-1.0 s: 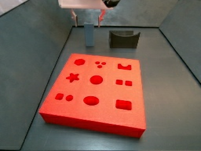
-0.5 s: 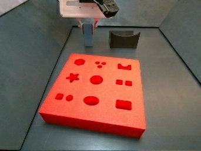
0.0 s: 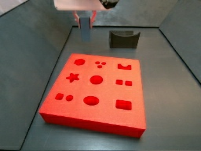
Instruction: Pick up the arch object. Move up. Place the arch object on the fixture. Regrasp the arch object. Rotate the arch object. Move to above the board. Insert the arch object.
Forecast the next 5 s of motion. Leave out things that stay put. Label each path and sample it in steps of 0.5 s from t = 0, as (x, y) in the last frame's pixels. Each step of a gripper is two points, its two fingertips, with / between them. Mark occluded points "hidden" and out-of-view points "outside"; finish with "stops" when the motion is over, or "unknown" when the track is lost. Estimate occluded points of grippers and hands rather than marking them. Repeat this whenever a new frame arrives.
blue-grey arch block: (85, 29) (83, 19) (79, 8) hidden hidden hidden hidden (104, 1) (113, 19) (117, 34) (126, 35)
gripper: (91, 28)/(82, 28) (88, 18)/(78, 18) (85, 4)/(75, 4) outside outside outside outside outside (122, 16)/(107, 15) (125, 34)/(111, 34) (131, 40)/(117, 40)

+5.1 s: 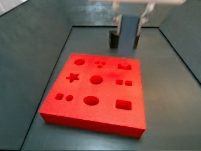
blue-grey arch block: (128, 35) (133, 40) (137, 45) (139, 48) (137, 48) (132, 49) (130, 50) (128, 52) (126, 52) (123, 56) (120, 60)
gripper: (135, 36)/(121, 35) (141, 38)/(127, 37) (145, 43)/(131, 42) (147, 47)/(134, 48) (144, 48)/(131, 48) (139, 49)/(126, 49) (137, 51)/(124, 51) (136, 52)/(123, 52) (133, 52)/(120, 52) (130, 57)/(118, 56) (126, 61)/(114, 61)

